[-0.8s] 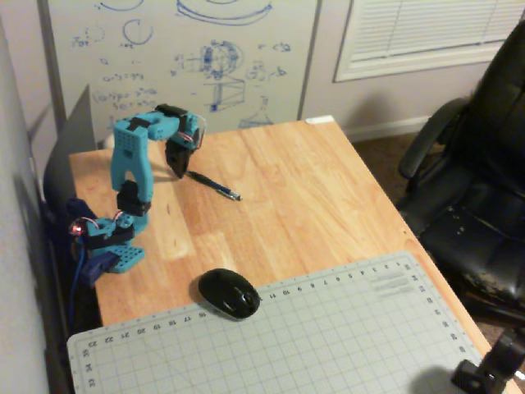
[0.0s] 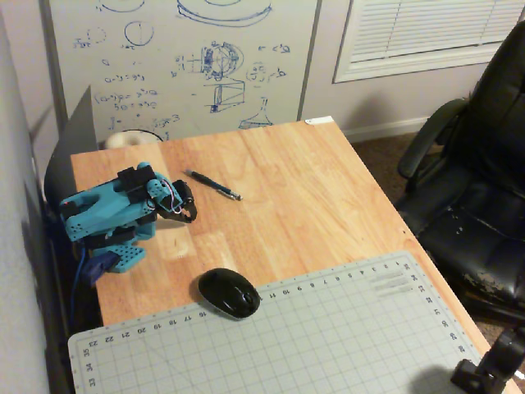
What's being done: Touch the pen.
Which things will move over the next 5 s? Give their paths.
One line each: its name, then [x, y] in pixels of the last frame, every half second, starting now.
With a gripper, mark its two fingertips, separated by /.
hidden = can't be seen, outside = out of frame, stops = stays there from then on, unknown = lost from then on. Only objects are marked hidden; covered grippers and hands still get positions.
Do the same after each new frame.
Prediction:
robot gripper: [190, 222]/[194, 219] [190, 222]/[194, 219] [192, 194]/[195, 190] [207, 170]/[210, 167] [209, 176]/[212, 173] [208, 176]/[212, 174] [208, 179]/[212, 176] stops

